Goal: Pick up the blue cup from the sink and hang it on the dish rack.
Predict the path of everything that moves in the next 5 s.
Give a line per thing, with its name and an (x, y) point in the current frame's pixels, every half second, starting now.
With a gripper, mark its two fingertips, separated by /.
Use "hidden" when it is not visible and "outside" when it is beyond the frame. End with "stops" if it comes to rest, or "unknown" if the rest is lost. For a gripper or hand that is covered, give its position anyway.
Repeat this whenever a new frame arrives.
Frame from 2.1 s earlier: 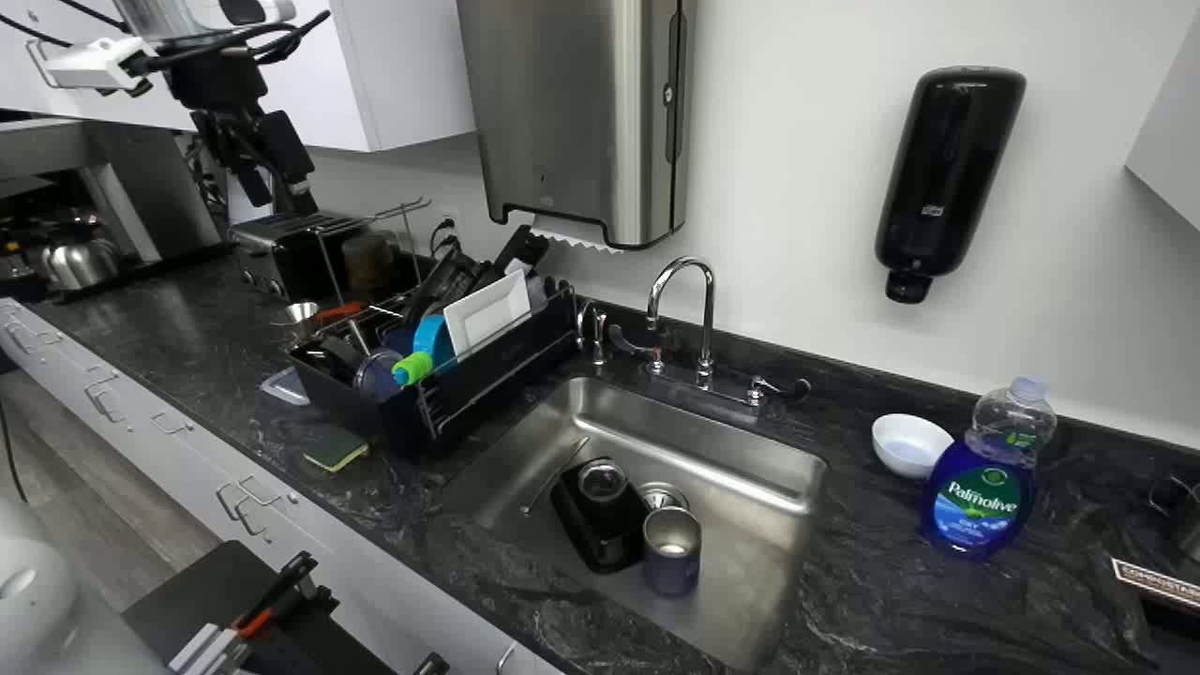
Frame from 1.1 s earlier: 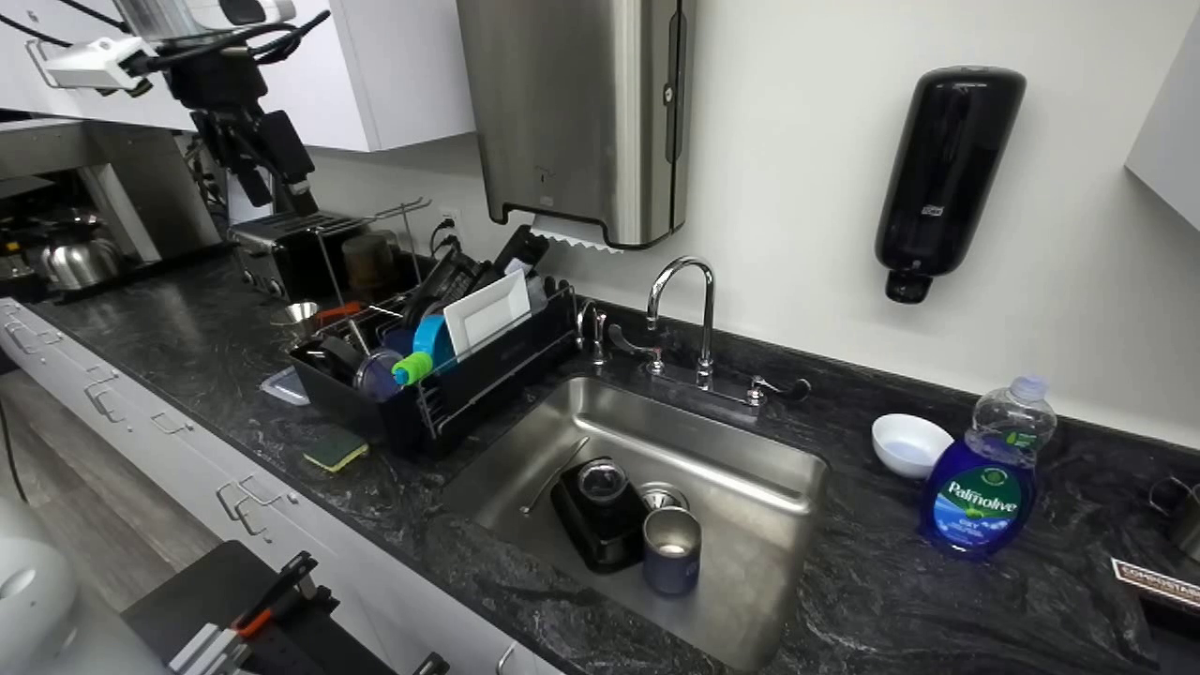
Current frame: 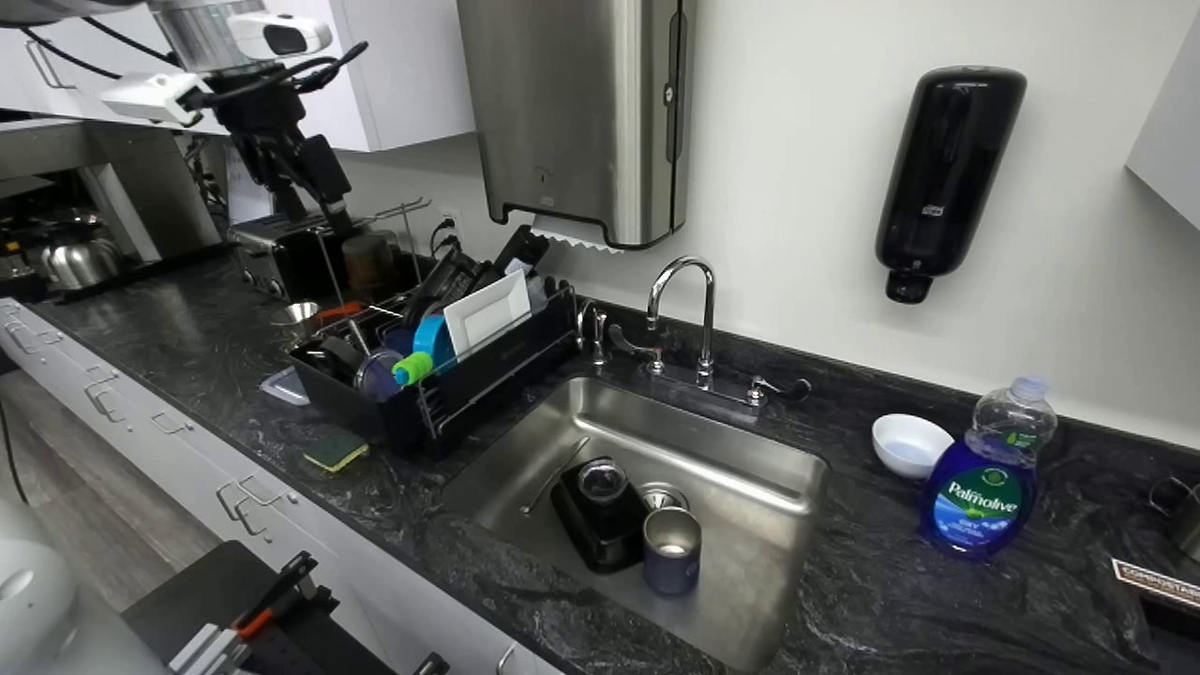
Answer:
gripper: (344, 230)/(301, 219) (431, 263)/(385, 248) (528, 328)/(479, 310) (547, 344)/(499, 326) (545, 346)/(497, 327) (570, 368)/(523, 348) (619, 410)/(568, 388) (663, 460)/(609, 436) (681, 484)/(627, 462) (682, 484)/(628, 461) (671, 482)/(619, 459)

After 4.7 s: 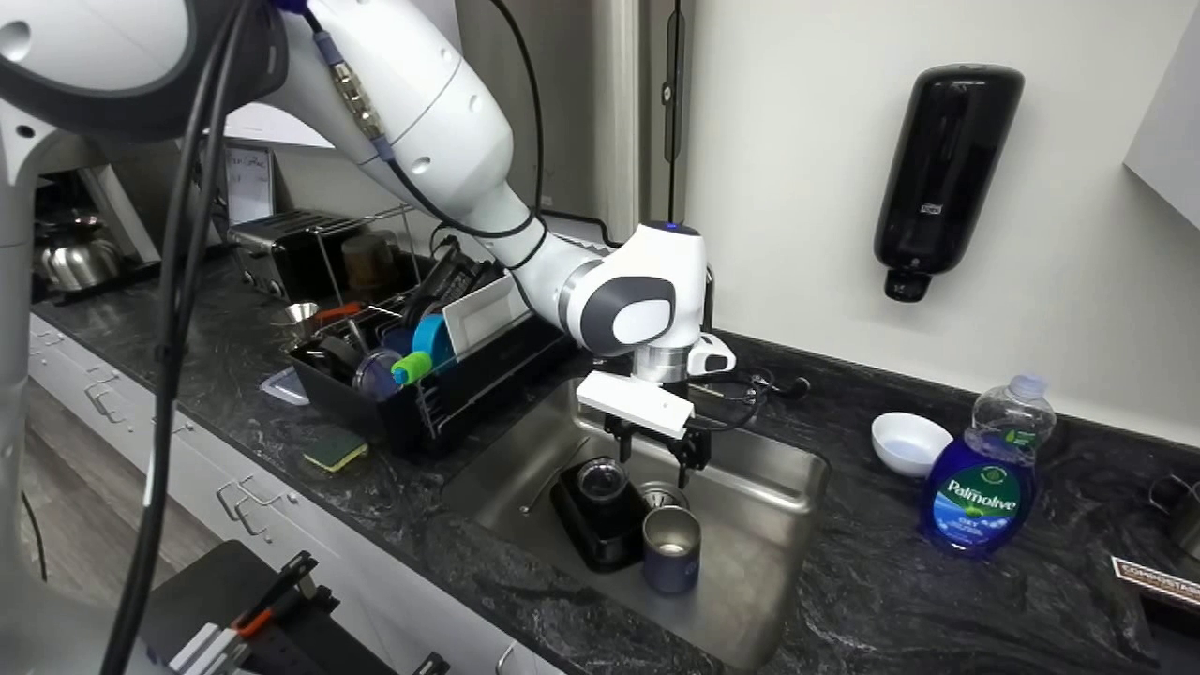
gripper: (681, 483)/(627, 461) (673, 488)/(621, 465) (675, 504)/(625, 479) (665, 525)/(615, 501) (671, 530)/(621, 508) (676, 530)/(626, 511) (680, 538)/(627, 524) (684, 539)/(630, 529) (677, 538)/(624, 529) (667, 541)/(626, 534) (655, 539)/(642, 537)

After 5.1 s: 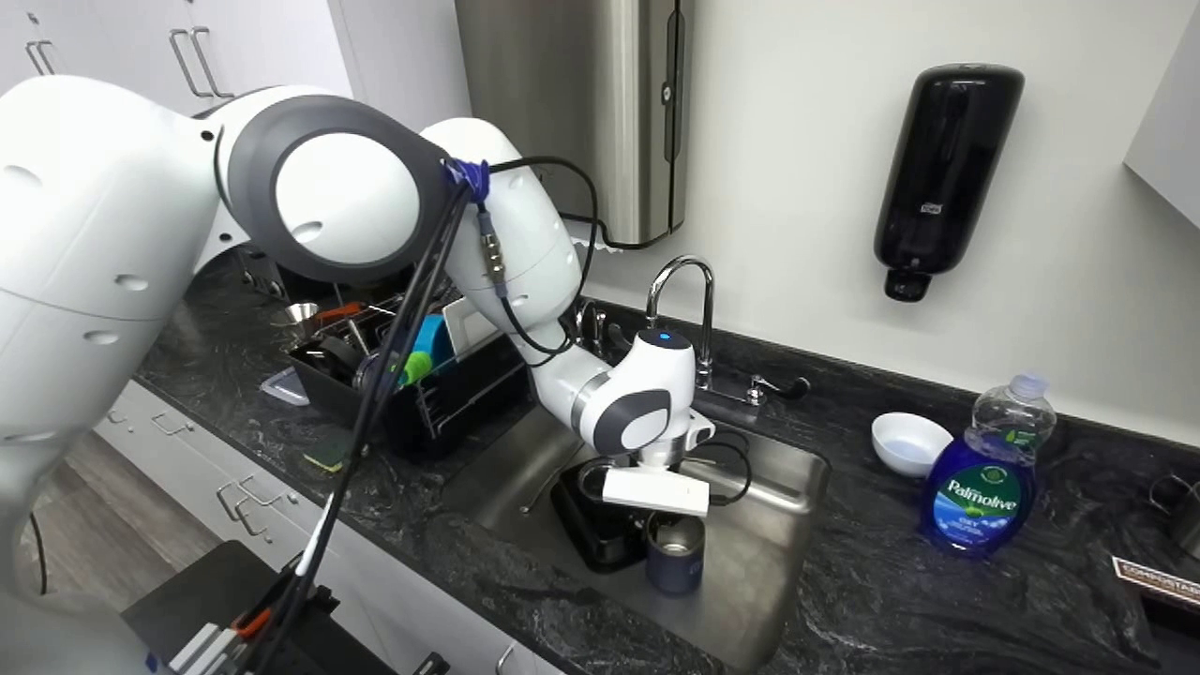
blue metal cup: (675, 551) (683, 519) (668, 486) (621, 479) (587, 456) (564, 432) (552, 423) (546, 418) (546, 418) (546, 418) (526, 391)
gripper: (654, 537)/(645, 536) (661, 508)/(657, 508) (647, 472)/(643, 472) (606, 461)/(602, 461) (571, 448)/(567, 448) (551, 428)/(547, 429) (538, 421)/(535, 421) (533, 416)/(530, 416) (533, 417)/(530, 418) (533, 417)/(530, 418) (515, 394)/(512, 395)

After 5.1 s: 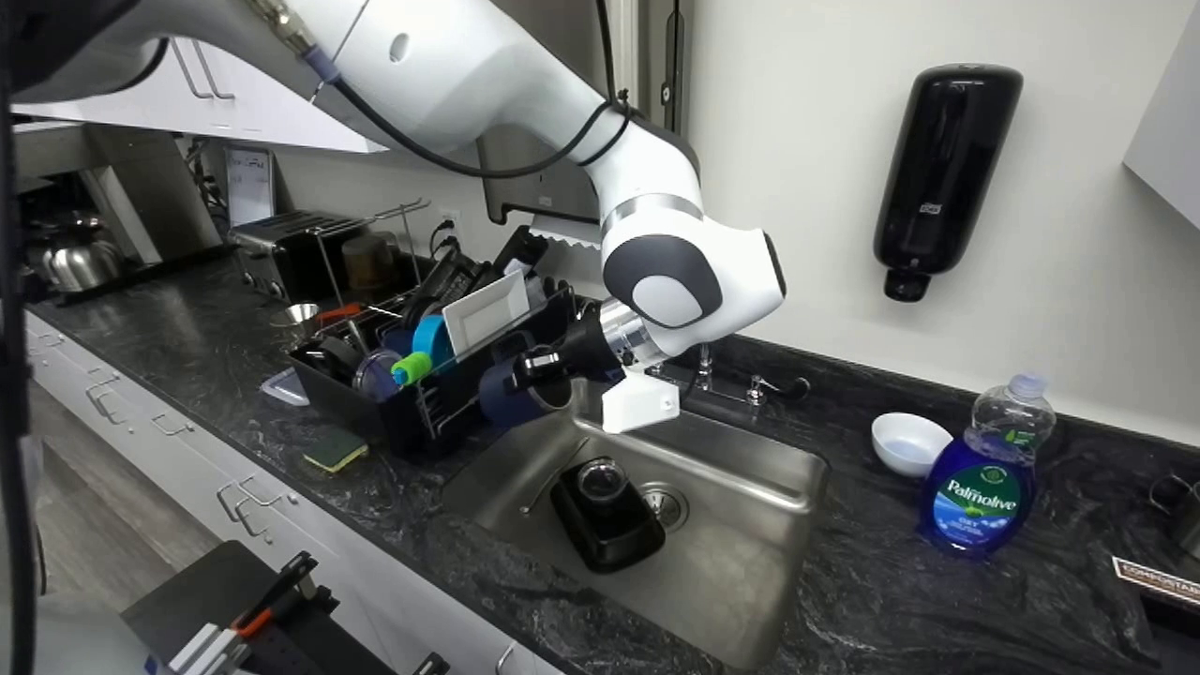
blue metal cup: (523, 386) (497, 326) (463, 296) (428, 267) (400, 248) (383, 255) (349, 266) (328, 272) (314, 276) (301, 279) (293, 275)
gripper: (511, 387)/(508, 388) (484, 329)/(481, 330) (442, 286)/(438, 287) (401, 269)/(397, 270) (394, 249)/(390, 250) (376, 261)/(372, 262) (340, 272)/(335, 272) (304, 282)/(300, 283) (297, 281)/(293, 282) (286, 281)/(282, 281) (270, 281)/(265, 281)

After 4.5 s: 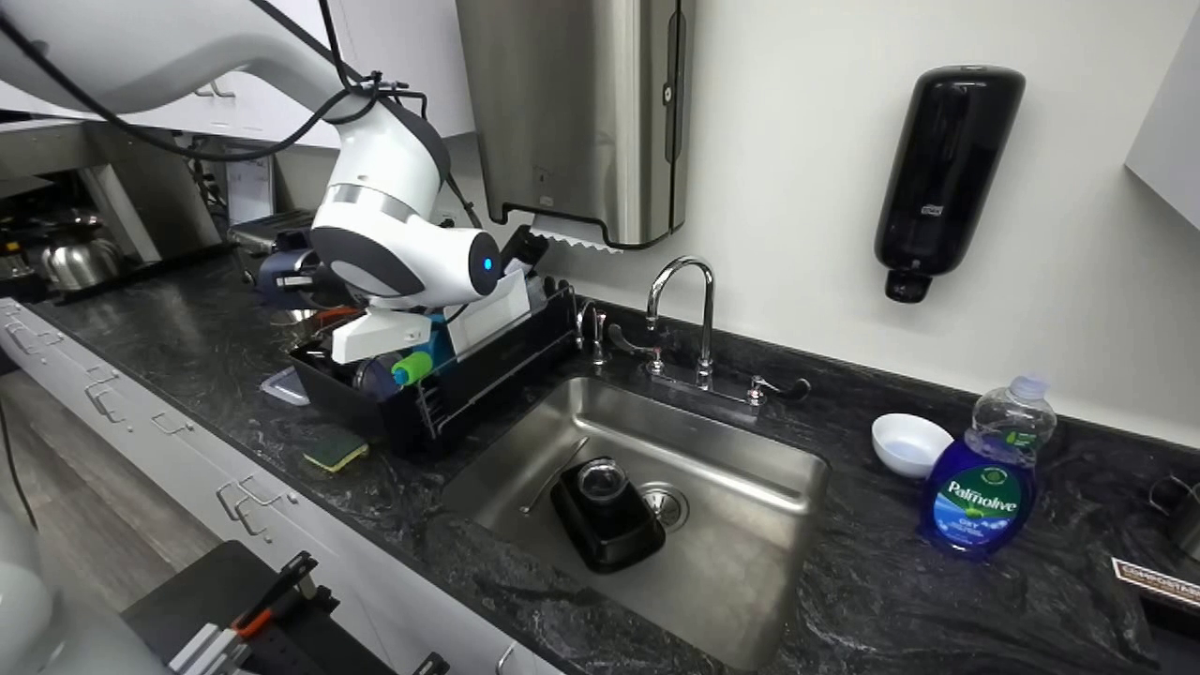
blue metal cup: (300, 279) (293, 274) (287, 270) (288, 270) (289, 270) (281, 267) (269, 264) (275, 264) (287, 266) (294, 267) (299, 269)
gripper: (286, 281)/(281, 282) (269, 280)/(265, 281) (274, 270)/(270, 270) (275, 270)/(270, 270) (275, 270)/(270, 270) (267, 275)/(262, 275) (246, 269)/(242, 270) (260, 266)/(256, 266) (274, 273)/(269, 273) (278, 264)/(274, 263) (283, 261)/(279, 260)

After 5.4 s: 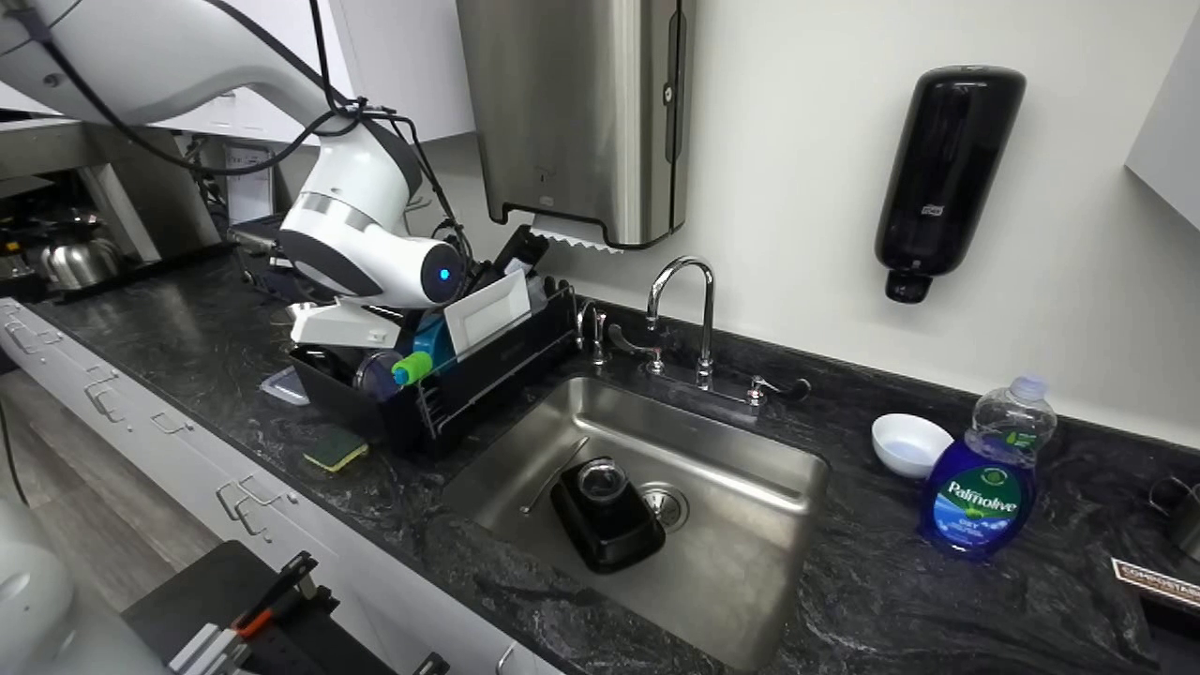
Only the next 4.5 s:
blue metal cup: (304, 272) (306, 272) (312, 274) (319, 274) (328, 275) (333, 274) (339, 272) stops
gripper: (287, 269)/(283, 268) (289, 269)/(285, 268) (294, 266)/(289, 265) (296, 266)/(291, 265) (313, 264)/(279, 257) (342, 268)/(285, 257) (355, 271)/(297, 261) (379, 247)/(318, 242) (405, 221)/(342, 220) (435, 218)/(371, 222)

